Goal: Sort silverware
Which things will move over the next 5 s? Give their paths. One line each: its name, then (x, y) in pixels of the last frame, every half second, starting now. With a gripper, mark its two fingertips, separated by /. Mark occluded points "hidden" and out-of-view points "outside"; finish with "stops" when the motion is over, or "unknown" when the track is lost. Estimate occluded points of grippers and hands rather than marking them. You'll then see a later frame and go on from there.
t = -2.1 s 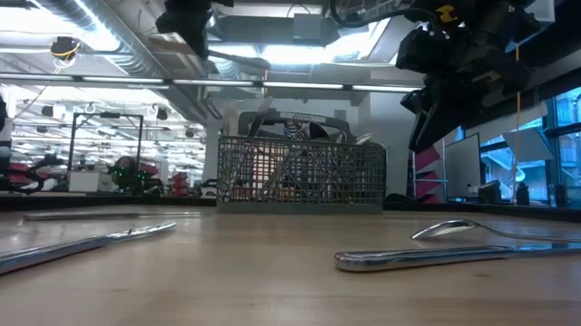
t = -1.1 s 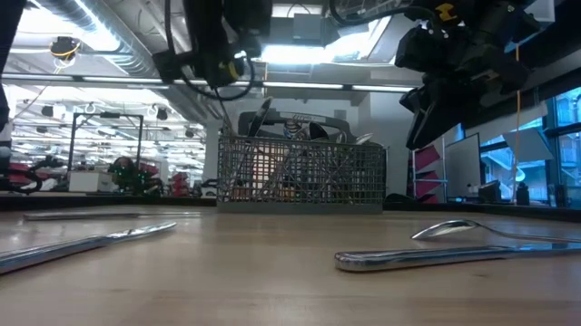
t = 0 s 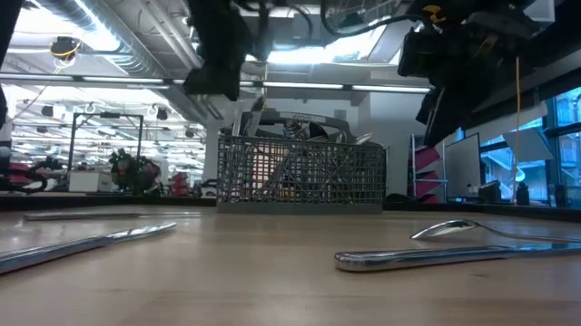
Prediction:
steel spoon: (490, 232) (490, 232) (489, 232) (489, 232) (486, 232) (483, 231) (427, 207) (365, 138) (333, 86) (329, 92) (327, 121)
robot's left gripper: (237, 95)/(235, 98) (220, 99)/(220, 99) (208, 101)/(208, 101) (189, 151)/(189, 151) (196, 149)/(196, 149) (198, 148)/(198, 148) (207, 138)/(208, 138) (210, 125)/(212, 124) (217, 118)/(219, 117) stops
robot's right gripper: (431, 139)/(427, 145) (489, 118)/(480, 130) (506, 182)/(484, 203) (481, 224)/(465, 233) (473, 227)/(454, 224) (470, 258)/(454, 247) (413, 216)/(412, 215) (339, 142)/(339, 142) (323, 71)/(324, 71) (323, 72)/(323, 72) (314, 104)/(315, 104)

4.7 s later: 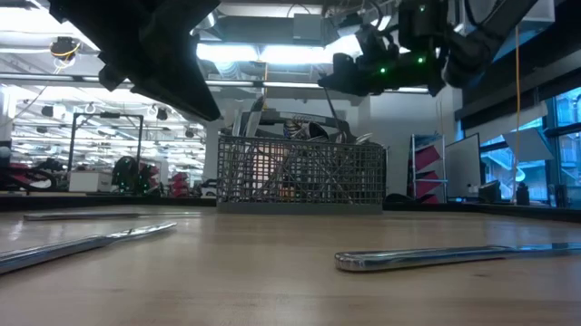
steel spoon: (329, 101) (326, 135) (326, 143) (326, 151) (326, 158) stops
steel table knife: (459, 255) (459, 255) (459, 255) (459, 255) (459, 255) (459, 255) (459, 255) (457, 255) (444, 254) (425, 253) (398, 255)
robot's left gripper: (216, 116)/(218, 115) (215, 116)/(217, 116) (215, 116)/(216, 116) (214, 117)/(216, 116) (214, 117)/(216, 116) (229, 110)/(231, 110) (315, 66)/(317, 63) (369, 94)/(372, 91) (382, 122)/(384, 120) (381, 123)/(384, 121) (386, 127)/(388, 125)
robot's right gripper: (321, 83)/(321, 83) (315, 119)/(316, 119) (314, 126)/(318, 125) (325, 101)/(336, 102) (326, 93)/(335, 96) (361, 10)/(359, 25) outside/(452, 14) (558, 170)/(505, 177) (571, 273)/(514, 258) (492, 248)/(487, 246) (454, 228)/(452, 227)

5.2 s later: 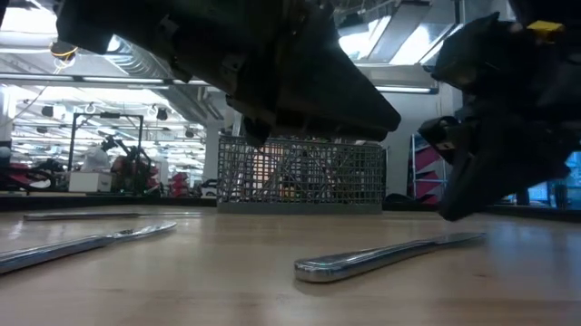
steel table knife: (387, 255) (387, 255) (382, 254) (365, 252) (341, 249) (318, 246) (317, 244) (322, 242) (320, 240) (320, 240) (330, 240)
robot's left gripper: (387, 129)/(395, 122) (416, 143)/(443, 126) (397, 216)/(417, 224) (352, 243)/(362, 259) (321, 232)/(326, 247) (309, 246)/(313, 262) (310, 243)/(315, 259) (313, 239)/(319, 255) (336, 228)/(351, 235) (336, 265)/(346, 271) (336, 270)/(340, 272)
robot's right gripper: (441, 217)/(440, 217) (426, 182)/(425, 182) (439, 179)/(439, 179) (443, 181)/(442, 181) (449, 190)/(445, 189) (413, 229)/(390, 220) (428, 248)/(404, 245) (438, 253)/(428, 253) (419, 248)/(418, 249) (415, 242)/(414, 242) (408, 176)/(407, 176)

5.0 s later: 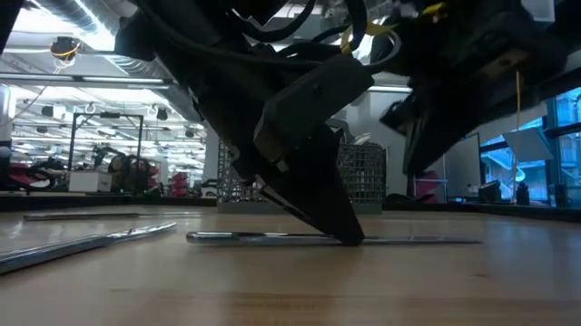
steel table knife: (330, 240) (350, 240) (365, 199) (345, 150) (272, 66) (239, 85) (246, 89) (245, 137) (247, 145) stops
robot's left gripper: (336, 270)/(340, 272) (368, 248)/(373, 248) (381, 198)/(386, 197) (361, 153)/(365, 150) (294, 68)/(297, 66) (247, 79)/(250, 78) (250, 79)/(252, 78) (261, 114)/(264, 113) (264, 127)/(267, 126) (261, 127)/(271, 126) (263, 77)/(272, 73)
robot's right gripper: (408, 176)/(407, 176) (436, 173)/(435, 173) (468, 163)/(466, 163) (471, 120)/(470, 121) (471, 99)/(469, 99) (463, 101)/(461, 102) (453, 100)/(452, 100) stops

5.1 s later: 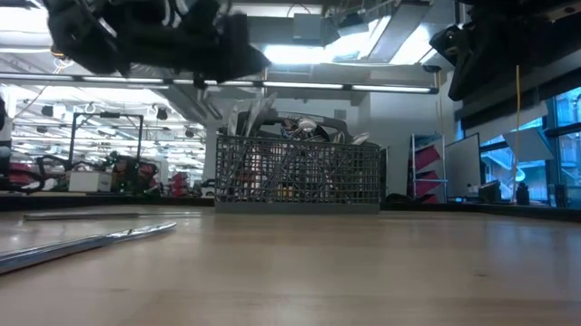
robot's left gripper: (263, 70)/(271, 65) (236, 62)/(238, 37) outside (60, 70)/(78, 47) (79, 169)/(99, 146) (94, 196)/(110, 184) (101, 198)/(121, 179) (45, 249)/(81, 227) (69, 249)/(103, 233) (77, 240)/(111, 224) (83, 244)/(115, 231)
robot's right gripper: (454, 99)/(452, 99) (436, 81)/(434, 82) (429, 74)/(428, 74) stops

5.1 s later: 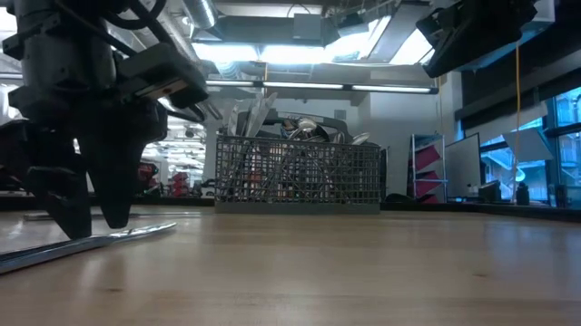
steel table knife: (74, 246) (75, 246) (82, 246) (84, 243) stops
robot's left gripper: (84, 244)/(116, 233) (129, 232)/(153, 223) (154, 215)/(177, 204) (149, 236)/(173, 227) (177, 231)/(196, 227) (213, 209)/(227, 208) (180, 162)/(197, 152) (125, 183)/(147, 162) (84, 228)/(105, 213) (75, 229)/(96, 218) (111, 235)/(131, 221)

